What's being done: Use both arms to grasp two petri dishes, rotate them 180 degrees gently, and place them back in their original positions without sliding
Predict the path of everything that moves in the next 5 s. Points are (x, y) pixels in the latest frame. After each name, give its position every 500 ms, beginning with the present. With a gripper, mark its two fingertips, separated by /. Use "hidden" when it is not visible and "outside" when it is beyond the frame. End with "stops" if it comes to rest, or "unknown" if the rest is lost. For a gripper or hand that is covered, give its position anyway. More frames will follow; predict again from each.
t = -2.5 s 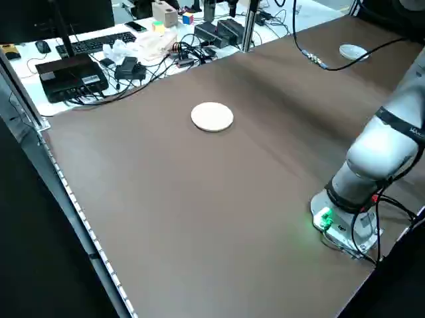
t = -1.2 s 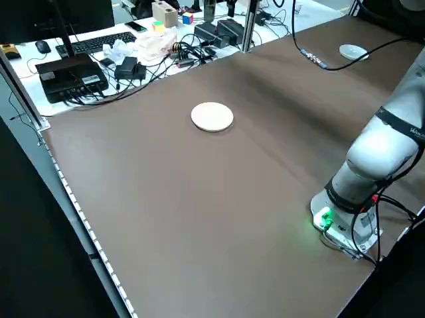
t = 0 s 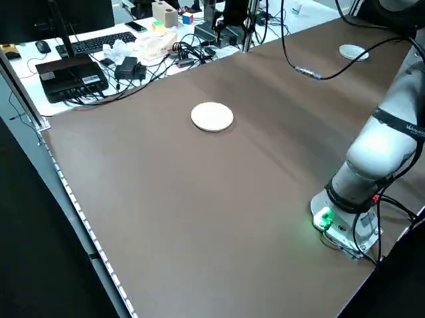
clear petri dish: (214, 114) (214, 114) (214, 114) (214, 114) (214, 114) (214, 114) (214, 114) (214, 113) (213, 110) (212, 108) (211, 103)
left gripper: (218, 41)/(244, 46) (213, 57)/(237, 64) (209, 74)/(224, 80) (205, 91)/(210, 94) (204, 99)/(208, 102) (205, 104)/(209, 107) (205, 109)/(209, 112) (205, 111)/(207, 114) (203, 108)/(206, 111) (202, 106)/(204, 108) (201, 102)/(203, 104)

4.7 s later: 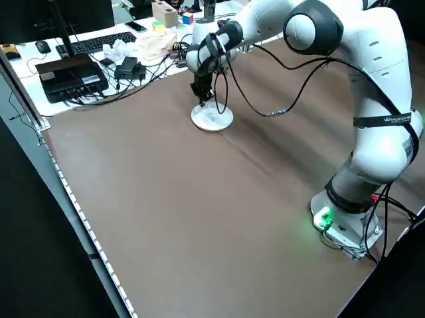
clear petri dish: (211, 107) (211, 101) (212, 94) (212, 90) (211, 95) (210, 99) (210, 105) (211, 113) (212, 116) stops
left gripper: (201, 105)/(203, 107) (201, 100)/(203, 102) (202, 96)/(204, 98) (203, 94)/(205, 95) (208, 100)/(211, 101) (214, 106)/(216, 107) (216, 112)/(219, 113) (216, 118)/(219, 119) (216, 120)/(220, 123) (213, 118)/(219, 124) (207, 114)/(211, 120)

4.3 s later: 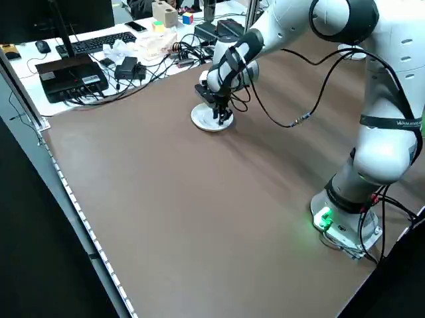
left gripper: (214, 119)/(221, 125) (209, 115)/(214, 121) (203, 112)/(206, 118) (203, 88)/(210, 92) (203, 60)/(217, 63) (207, 38)/(225, 39) (215, 22)/(235, 21) outside outside outside outside
right gripper: (351, 50)/(357, 52) (350, 51)/(357, 53) (349, 52)/(357, 54) (350, 50)/(359, 52) (351, 48)/(361, 50) (352, 43)/(363, 45) (352, 35)/(366, 38) outside outside outside outside

